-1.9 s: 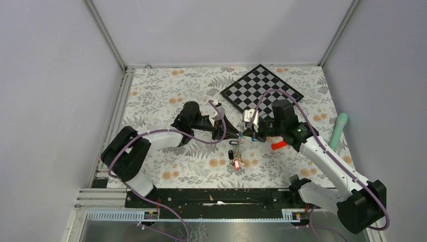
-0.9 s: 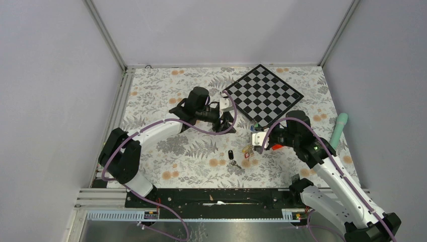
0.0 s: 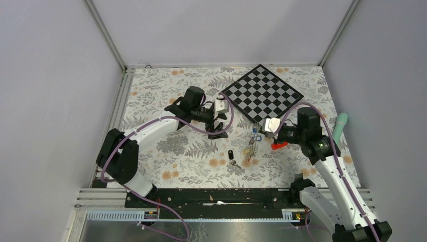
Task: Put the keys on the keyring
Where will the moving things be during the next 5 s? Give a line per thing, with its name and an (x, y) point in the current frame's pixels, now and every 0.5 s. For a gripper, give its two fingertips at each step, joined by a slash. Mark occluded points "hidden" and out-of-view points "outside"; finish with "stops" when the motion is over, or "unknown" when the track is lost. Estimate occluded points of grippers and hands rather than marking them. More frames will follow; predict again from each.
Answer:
keyring with coloured tagged keys: (254, 143) (261, 145) stops
robot's left gripper: (227, 119)/(228, 136) (228, 128)/(229, 143) (233, 149)/(227, 163) (234, 156)/(228, 164) (233, 160)/(228, 165) (233, 161)/(231, 163) (232, 161)/(232, 161) (225, 160)/(225, 160) (222, 161)/(222, 161) (224, 157)/(223, 160) (224, 157)/(223, 160)
robot's right gripper: (259, 131)/(259, 131) (270, 129)/(270, 129) (270, 134)/(270, 134) stops

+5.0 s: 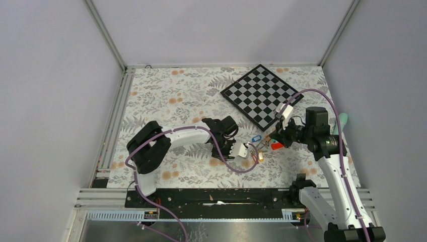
keyring with coloured tagged keys: (262, 148) (262, 148) (262, 148) (261, 148) (257, 151) (248, 153) (240, 155) (236, 157) (235, 159) (235, 161) (238, 153)
key with black tag: (230, 158) hidden hidden hidden (227, 136) (228, 134) (229, 134) (231, 137) (231, 142) stops
robot's left gripper: (224, 157)/(223, 160) (222, 158)/(222, 159) (222, 158)/(222, 158) (224, 153)/(224, 153) (227, 136)/(227, 136) (231, 135)/(231, 135) (234, 138)/(234, 138) (234, 142)/(234, 142) stops
robot's right gripper: (270, 135)/(270, 135) (270, 135)/(270, 135) (270, 135)/(270, 135) (267, 136)/(267, 136) (262, 135)/(262, 135) (247, 140)/(247, 140) (236, 144)/(236, 144) (235, 144)/(235, 144) (235, 148)/(235, 148) (234, 151)/(234, 151) (239, 141)/(239, 141)

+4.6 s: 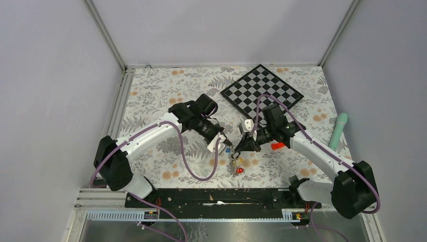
keyring with coloured tagged keys: (236, 161) (239, 152) (240, 155) (241, 157) (243, 157) (242, 157) (242, 157) (242, 157) (242, 157) (241, 155) (241, 151)
key with black tag: (231, 147) (233, 143) (236, 141) hidden hidden hidden hidden (240, 147) stops
robot's left gripper: (231, 145)/(231, 145) (233, 143)/(233, 144) (237, 141)/(237, 141) (238, 143)/(238, 143) (238, 145)/(238, 145) (237, 147)/(237, 147) (237, 147)/(237, 147) (237, 147)/(237, 147) (236, 147)/(236, 147) (237, 147)/(237, 147) (237, 139)/(237, 139)
robot's right gripper: (235, 150)/(235, 150) (241, 143)/(241, 143) (241, 145)/(241, 145) (240, 145)/(240, 145) (240, 147)/(240, 147) (239, 146)/(239, 146) (239, 146)/(239, 146) (240, 146)/(240, 146) (240, 146)/(240, 146) (241, 145)/(241, 145) (241, 139)/(241, 139)

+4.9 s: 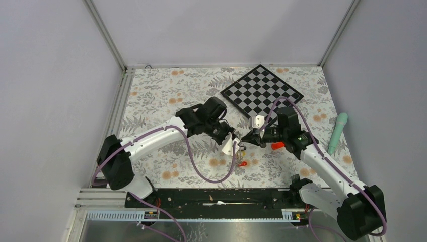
keyring with coloured tagged keys: (241, 152) (242, 146) (240, 144) (238, 144) (236, 145) (236, 143) (232, 139) (232, 143) (232, 143) (231, 139) (233, 139)
key with black tag: (242, 147) (244, 145) (240, 142) (238, 141) (236, 144) (236, 143) (232, 140) (232, 144) (233, 144) (231, 140) (228, 141)
robot's left gripper: (237, 140)/(237, 140) (238, 133)/(238, 134) (237, 124)/(235, 136) (235, 121)/(234, 134) (239, 129)/(238, 134) (238, 133)/(238, 133) (232, 123)/(232, 123) (231, 127)/(231, 127) (232, 127)/(232, 127) (232, 127)/(232, 127) (230, 115)/(230, 125)
robot's right gripper: (241, 139)/(241, 139) (240, 134)/(240, 134) (239, 129)/(239, 129) (239, 132)/(239, 132) (239, 132)/(239, 132) (239, 132)/(239, 132) (239, 132)/(240, 123) (236, 129)/(236, 120) (235, 128)/(235, 122) (234, 125)/(234, 124) (234, 121)/(234, 121)

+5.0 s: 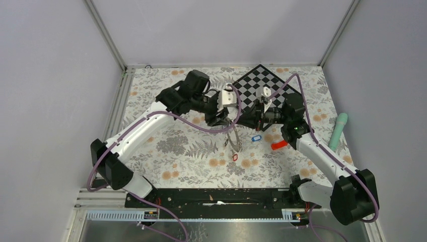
keyring with coloured tagged keys: (234, 139) (234, 131) (231, 134) (233, 132) (234, 135) (234, 138) (234, 132) (233, 130) (229, 138) (220, 138) (217, 140)
key with black tag: (228, 141) (233, 132) (234, 137) (237, 134) (236, 136) (236, 139) (239, 130) (238, 128) (233, 138) (220, 140) (217, 141)
robot's left gripper: (229, 114)/(229, 124) (229, 113)/(229, 120) (231, 118)/(231, 118) (234, 119)/(234, 119) (232, 113)/(233, 122) (234, 117)/(234, 124) (235, 123)/(235, 123) (234, 120)/(234, 120) (228, 122)/(228, 122) (217, 125)/(217, 125) (213, 126)/(213, 126)
robot's right gripper: (234, 120)/(234, 120) (235, 115)/(235, 115) (235, 115)/(235, 115) (236, 112)/(236, 112) (236, 116)/(236, 116) (237, 120)/(237, 120) (237, 120)/(237, 120) (237, 121)/(237, 119) (238, 127)/(238, 120) stops

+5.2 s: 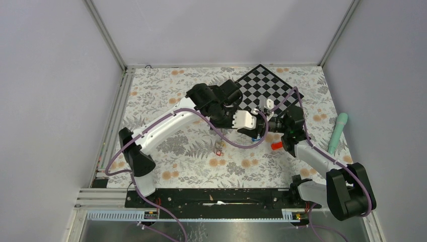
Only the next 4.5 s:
keyring with coloured tagged keys: (220, 140) (228, 141) (234, 142) (230, 141) (231, 141) (233, 137) (236, 134) stops
key with black tag: (218, 142) (228, 142) (235, 142) (230, 144) (230, 141) (232, 138) (235, 135) (233, 137) (232, 136) (236, 134)
robot's left gripper: (222, 127)/(222, 127) (228, 127)/(228, 127) (230, 128)/(230, 128) (230, 128)/(230, 128) (228, 117)/(228, 128) (228, 111)/(229, 124) (233, 113)/(233, 122) (235, 117)/(235, 120) (235, 119)/(235, 120) (235, 120)/(235, 120)
robot's right gripper: (237, 130)/(238, 123) (236, 128)/(237, 120) (234, 129)/(234, 123) (233, 126)/(233, 126) (233, 123)/(233, 123) (236, 118)/(236, 118) stops

